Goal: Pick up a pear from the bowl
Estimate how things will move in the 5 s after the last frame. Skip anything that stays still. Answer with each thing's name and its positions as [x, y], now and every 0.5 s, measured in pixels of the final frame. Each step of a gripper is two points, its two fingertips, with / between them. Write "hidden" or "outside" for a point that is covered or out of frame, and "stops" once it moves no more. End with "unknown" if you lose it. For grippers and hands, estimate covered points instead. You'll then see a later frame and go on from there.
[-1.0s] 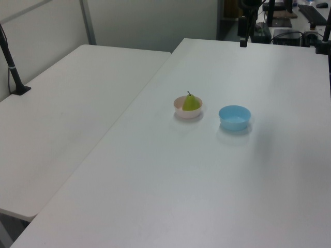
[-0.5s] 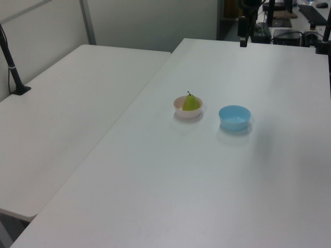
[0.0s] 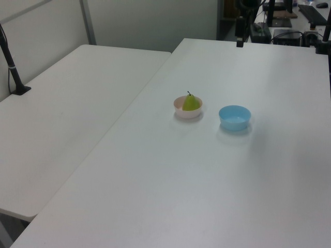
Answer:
green pear: [191, 104] [191, 104] [191, 104] [191, 104] [191, 104] [191, 104] [191, 104] [190, 103] [189, 97] [193, 84] [201, 71]
gripper: [246, 35]/[240, 46] [224, 48]/[218, 59] [206, 73]/[199, 84] [198, 87]/[192, 98] [194, 94]/[189, 104] [194, 96]/[190, 105] [193, 96]/[190, 104] [192, 94]/[189, 102] [191, 88]/[187, 96] [193, 76]/[189, 84] [205, 62]/[200, 69]

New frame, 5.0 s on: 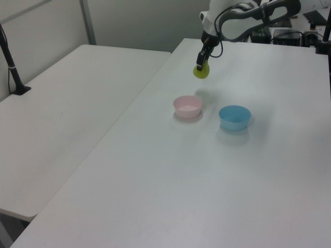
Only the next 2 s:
green pear: [201, 70] [201, 79] [200, 81] stops
gripper: [205, 62]/[200, 68] [205, 71]/[200, 78] [204, 68]/[198, 77] [203, 56]/[195, 66] [223, 40]/[216, 51]

